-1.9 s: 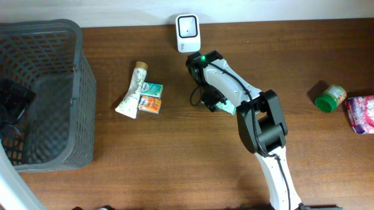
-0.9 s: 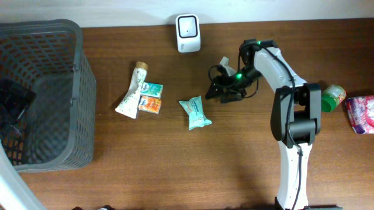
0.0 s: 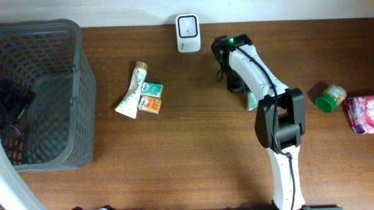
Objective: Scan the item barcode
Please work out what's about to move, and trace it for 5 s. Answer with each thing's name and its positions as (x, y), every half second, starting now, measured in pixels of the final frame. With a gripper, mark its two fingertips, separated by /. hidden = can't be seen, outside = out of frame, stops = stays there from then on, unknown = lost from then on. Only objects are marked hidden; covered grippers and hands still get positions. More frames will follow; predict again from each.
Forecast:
mint green wipes packet: (250, 97) (241, 99) (233, 101) (217, 50) (210, 35) (209, 44) (255, 88) (257, 89) (258, 89) (249, 88) (264, 89)
robot's right gripper: (252, 91)/(252, 91) (197, 97)/(221, 93) (231, 97)/(238, 100) (221, 46)/(221, 46) (214, 54)/(214, 54) (212, 39)/(212, 39) (240, 87)/(242, 87) (252, 85)/(267, 88) (264, 84)/(274, 88) (259, 79)/(262, 80) (258, 87)/(258, 87)

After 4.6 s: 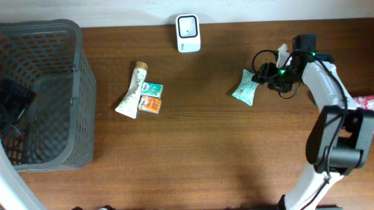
mint green wipes packet: (247, 88) (268, 90) (258, 96) (248, 102) (243, 100) (231, 101) (220, 102) (214, 84) (206, 19) (271, 48) (336, 76)
robot's right gripper: (254, 79)/(266, 84) (272, 85)/(272, 85) (216, 100)/(232, 93) (247, 92)/(266, 92) (242, 105)/(242, 105) (224, 100)/(230, 99) (214, 98)/(232, 96) (213, 86)/(214, 86) (194, 17)/(195, 17) (200, 26)/(201, 26) (323, 55)/(342, 72)

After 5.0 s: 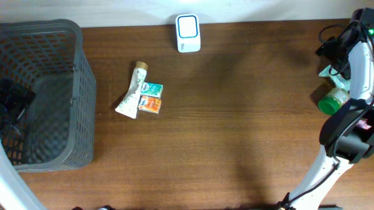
small orange tissue pack: (150, 104) (150, 104) (150, 104) (151, 105) (156, 106) (171, 109) (201, 115) (207, 111) (203, 107) (205, 92) (206, 86)
robot's right gripper: (323, 55)/(342, 72) (180, 69)/(203, 69) (159, 99)/(184, 99) (146, 107)/(168, 106) (147, 104)/(158, 104) (203, 100)/(203, 100) (205, 113)/(224, 113) (196, 97)/(213, 98) (204, 107)/(209, 109) (208, 92)/(208, 92) (208, 86)/(208, 86)

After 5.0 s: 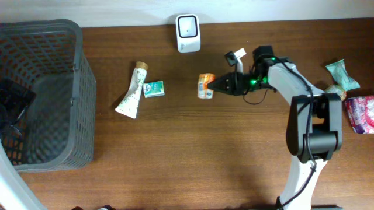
small orange tissue pack: (206, 86) (202, 88) (214, 62) (192, 20) (238, 39) (284, 57) (311, 68) stops
small teal tissue pack: (154, 89) (154, 89) (154, 89) (154, 89) (154, 89) (154, 89) (156, 88) (163, 85) (168, 83) (168, 84) (196, 86)
robot's right gripper: (208, 86)/(208, 86) (205, 87)/(205, 87) (215, 64)/(215, 64) (193, 17)/(194, 17) (271, 30)/(271, 30) (290, 53)/(312, 62) (155, 74)/(170, 82) (150, 94)/(156, 101) (184, 103)/(188, 104) (166, 83)/(174, 90) (203, 89)/(203, 89)

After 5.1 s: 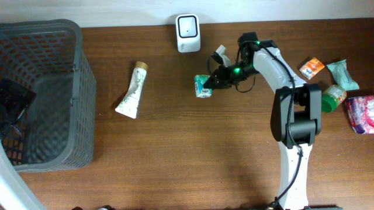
small teal tissue pack: (203, 86) (209, 93) (209, 88) (210, 84) (212, 76) (201, 36) (194, 22) (257, 48) (326, 78) stops
white tube with gold cap: (133, 92) (133, 92) (133, 92) (133, 92) (133, 92) (133, 92) (133, 92) (133, 92) (140, 93) (158, 93) (176, 94)
robot's right gripper: (205, 87)/(205, 87) (211, 92)/(211, 92) (211, 88)/(210, 88) (210, 88)/(210, 88) (210, 72)/(210, 72) (215, 38)/(215, 38) (201, 17)/(201, 17) (302, 47)/(302, 47) (264, 53)/(282, 61) (145, 67)/(168, 65) (146, 95)/(159, 93)

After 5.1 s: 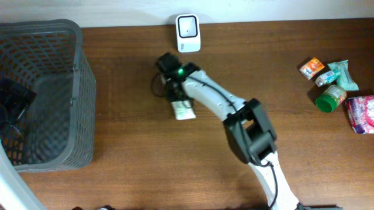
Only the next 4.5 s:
white tube with gold cap: (179, 94) (189, 93) (199, 92) (196, 94) (200, 104) (202, 104) (216, 98) (217, 106) (227, 109) (217, 103)
robot's right gripper: (172, 96)/(183, 95) (173, 99)/(193, 87) (192, 96)/(203, 89) (195, 95)/(196, 95) (220, 91)/(229, 92) (187, 110)/(197, 105) (207, 100)/(215, 95) (210, 99)/(210, 99) (224, 102)/(245, 104) (222, 109)/(223, 109)

